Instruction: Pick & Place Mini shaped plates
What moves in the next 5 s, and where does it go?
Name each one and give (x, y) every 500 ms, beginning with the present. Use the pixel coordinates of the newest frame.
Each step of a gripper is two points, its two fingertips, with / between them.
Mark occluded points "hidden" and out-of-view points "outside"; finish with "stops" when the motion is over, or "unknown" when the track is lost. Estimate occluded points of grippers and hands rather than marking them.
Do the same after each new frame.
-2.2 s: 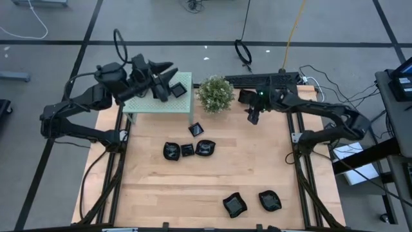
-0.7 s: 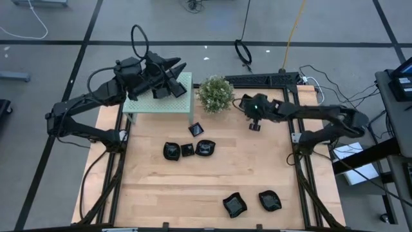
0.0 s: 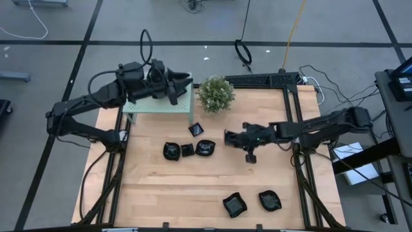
black wavy square plate: (232, 139) (209, 163) (206, 166) (203, 168) (201, 171) (201, 171) (201, 171) (201, 171) (199, 171) (195, 171) (190, 171)
black leaf-shaped plate: (270, 200) (270, 200) (270, 200) (270, 200) (270, 200) (270, 200) (270, 200) (269, 199) (260, 195) (238, 184) (216, 173)
robot's left gripper: (190, 74)/(193, 79) (195, 95)/(196, 99) (196, 104)/(196, 108) (196, 109)/(196, 113) (196, 117)/(195, 121) (195, 122)/(195, 127) stops
robot's right gripper: (234, 145)/(234, 145) (213, 169)/(213, 169) (204, 176)/(204, 175) (203, 175)/(202, 171) (213, 174)/(212, 169) (257, 188)/(256, 182) (263, 196)/(261, 189) (264, 196)/(262, 193) (255, 190)/(255, 190) (234, 160)/(234, 159) (215, 159)/(215, 159)

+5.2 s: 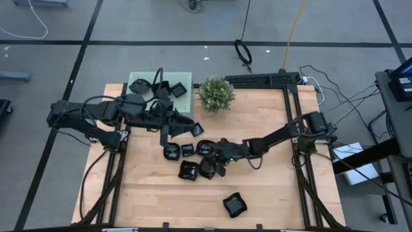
black wavy square plate: (189, 171) (186, 170) (183, 170) (182, 169) (182, 169) (182, 169) (182, 169) (181, 169) (178, 169) (175, 169) (172, 169)
black leaf-shaped plate: (207, 168) (206, 171) (204, 174) (203, 175) (203, 175) (203, 175) (203, 175) (203, 175) (198, 175) (194, 174) (190, 174)
black wavy square plate: (235, 205) (235, 205) (235, 205) (235, 205) (235, 205) (234, 206) (230, 212) (229, 210) (222, 198) (215, 186) (210, 177)
robot's left gripper: (195, 122)/(195, 127) (195, 125)/(194, 130) (194, 125)/(194, 130) (196, 129)/(196, 135) (207, 152)/(207, 157) (201, 171)/(201, 177) (197, 180)/(196, 186) (197, 181)/(196, 187) (197, 181)/(197, 187) (198, 181)/(197, 187) (200, 177)/(200, 183)
robot's right gripper: (208, 158)/(208, 158) (203, 163)/(203, 163) (203, 166)/(203, 162) (232, 171)/(232, 167) (249, 190)/(249, 185) (238, 200)/(239, 196) (234, 205)/(235, 200) (231, 209)/(230, 204) (226, 201)/(226, 201) (215, 177)/(215, 177) (199, 167)/(199, 167)

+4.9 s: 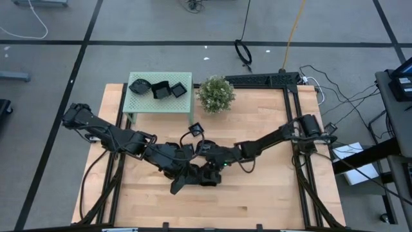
robot's left gripper: (200, 177)/(199, 183) (200, 177)/(200, 183) (200, 177)/(200, 183) (204, 164)/(205, 170) (206, 157)/(208, 162) (202, 149)/(204, 155) (178, 139)/(181, 144) (162, 131)/(167, 135) (168, 125)/(172, 130) (170, 133)/(174, 137) (158, 141)/(162, 144)
robot's right gripper: (202, 167)/(202, 167) (200, 166)/(200, 165) (211, 175)/(211, 169) (242, 148)/(241, 142) (255, 136)/(256, 131) (258, 133)/(258, 127) (257, 135)/(257, 129) (254, 140)/(255, 135) (258, 125)/(260, 120) stops

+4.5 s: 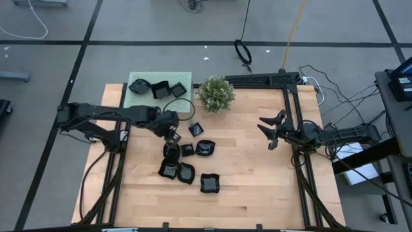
black leaf-shaped plate: (171, 151) (171, 151) (171, 151) (173, 151) (176, 151) (182, 150) (191, 118) (168, 90) (150, 82) (140, 82) (141, 84)
robot's left gripper: (170, 133)/(174, 137) (158, 141)/(162, 144) (161, 149)/(166, 151) (164, 148)/(168, 150) (167, 150)/(170, 150) (177, 148)/(177, 148) (186, 116)/(186, 116) (165, 88)/(165, 88) (135, 84)/(135, 83) stops

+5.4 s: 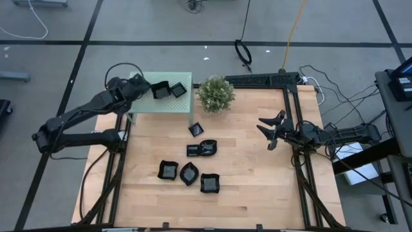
black wavy square plate: (168, 170) (168, 170) (168, 170) (168, 170) (168, 170) (168, 170) (170, 169) (169, 148) (168, 116) (165, 90) (161, 86)
robot's left gripper: (130, 85)/(135, 81) (153, 79)/(159, 80) (173, 103)/(177, 106) (181, 138)/(183, 143) (174, 156)/(172, 165) (169, 157)/(167, 165) (170, 159)/(169, 164) (170, 162)/(170, 162) (174, 129)/(174, 129) (159, 92)/(159, 92) (156, 90)/(156, 89)

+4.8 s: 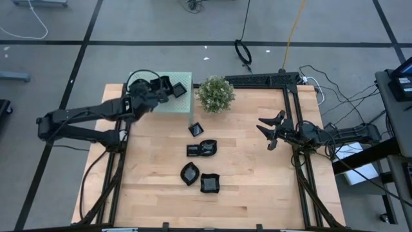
small black square plate: (192, 150) (192, 150) (192, 150) (192, 150) (192, 150) (192, 150) (192, 150) (194, 150) (195, 144) (192, 126) (187, 103)
robot's left gripper: (157, 90)/(157, 90) (156, 91)/(156, 91) (154, 90)/(156, 90) (166, 82)/(173, 85) (188, 118)/(191, 126) (193, 141)/(191, 150) (192, 151)/(190, 159) (192, 154)/(191, 158) (193, 154)/(193, 155) (191, 116)/(191, 117) (180, 86)/(180, 86)

